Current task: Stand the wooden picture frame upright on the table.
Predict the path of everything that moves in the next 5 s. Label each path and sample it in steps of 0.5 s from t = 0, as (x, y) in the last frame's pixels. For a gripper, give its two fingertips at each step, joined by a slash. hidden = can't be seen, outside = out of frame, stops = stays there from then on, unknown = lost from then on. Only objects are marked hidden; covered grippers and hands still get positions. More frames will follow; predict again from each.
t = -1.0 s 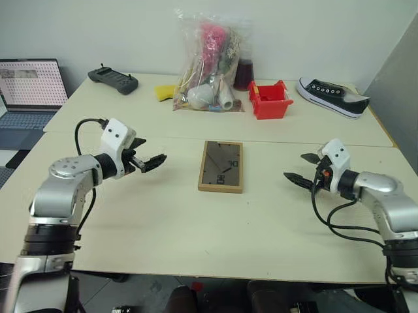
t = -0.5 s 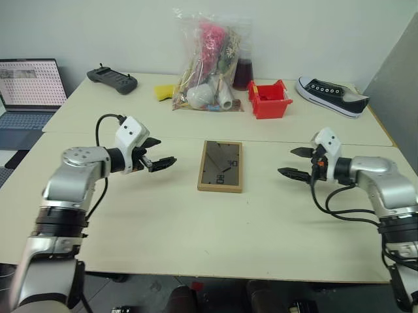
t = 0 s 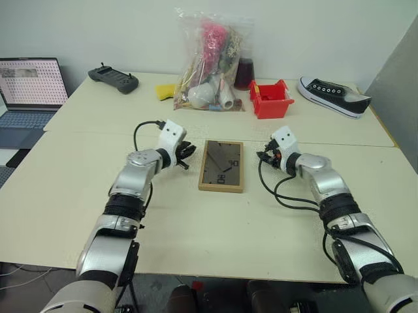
wooden picture frame: (221, 166) (224, 178) (227, 189) (230, 198) (230, 198) (225, 202) (226, 199) (223, 181) (218, 166) (224, 173) (227, 176)
left gripper: (196, 147)/(191, 143) (193, 169)/(189, 165) (190, 191)/(187, 187) (193, 211)/(190, 211) (212, 212)/(209, 215) (228, 216)/(223, 221) (229, 214)/(225, 218) (219, 197)/(216, 202) (211, 184)/(208, 188) (215, 190)/(212, 194) (217, 193)/(214, 197)
right gripper: (256, 153)/(265, 146) (259, 164)/(265, 159) (261, 175)/(265, 172) (263, 184)/(265, 182) (252, 188)/(254, 186) (244, 191)/(246, 189) (250, 186)/(252, 184) (249, 168)/(252, 162) (236, 157)/(242, 141) (254, 165)/(263, 142) (271, 171)/(280, 139)

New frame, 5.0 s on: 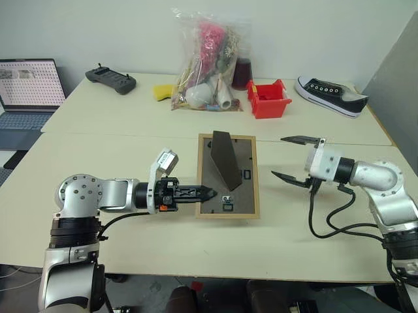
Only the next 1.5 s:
wooden picture frame: (227, 176) (238, 181) (244, 183) (236, 164)
left gripper: (217, 193)/(214, 197) (226, 198)/(223, 202) (233, 200)/(229, 203) (197, 164)/(194, 168)
right gripper: (271, 171)/(280, 139) (251, 166)/(248, 134) (250, 160)/(248, 153) (250, 149)/(248, 143)

